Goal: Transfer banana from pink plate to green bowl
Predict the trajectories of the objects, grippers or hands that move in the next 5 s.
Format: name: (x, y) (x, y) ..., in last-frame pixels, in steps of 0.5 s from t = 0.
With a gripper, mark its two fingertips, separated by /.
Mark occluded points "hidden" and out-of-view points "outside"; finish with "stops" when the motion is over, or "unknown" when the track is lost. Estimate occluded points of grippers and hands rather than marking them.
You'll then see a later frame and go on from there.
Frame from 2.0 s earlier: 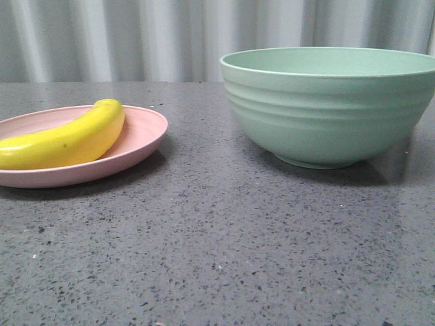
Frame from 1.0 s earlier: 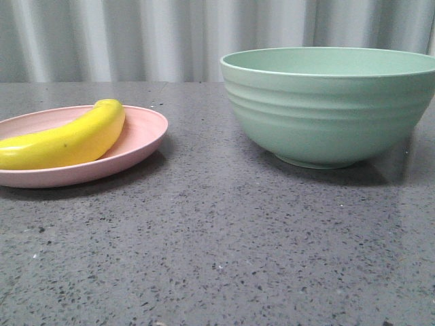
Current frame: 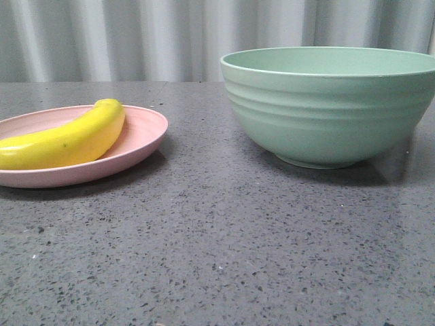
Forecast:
yellow banana: (64, 141) (64, 141) (64, 141) (64, 141) (64, 141) (64, 141) (64, 141) (64, 141) (61, 140) (46, 131) (89, 64)
left gripper: outside outside outside outside outside outside (34, 104)/(14, 101) (50, 146)/(31, 139) (59, 168)/(43, 155) (61, 165)/(47, 154) (120, 98)/(106, 90)

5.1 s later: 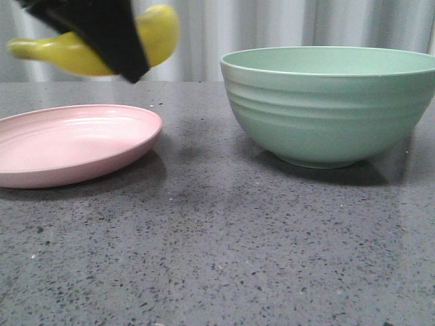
yellow banana: (101, 48) (149, 37) (188, 27) (195, 17) (202, 8) (261, 20) (327, 49) (292, 79) stops
left gripper: (135, 82)/(121, 75) (184, 75)/(168, 66) (221, 67)/(202, 56) (207, 53)/(186, 41) (193, 40)/(170, 25) (185, 26)/(160, 11) (183, 15)/(157, 1) (185, 10)/(164, 0) (174, 1)/(154, 0) outside outside
right gripper: outside outside (298, 23)/(295, 10) outside outside outside outside (311, 7)/(357, 10) outside outside outside

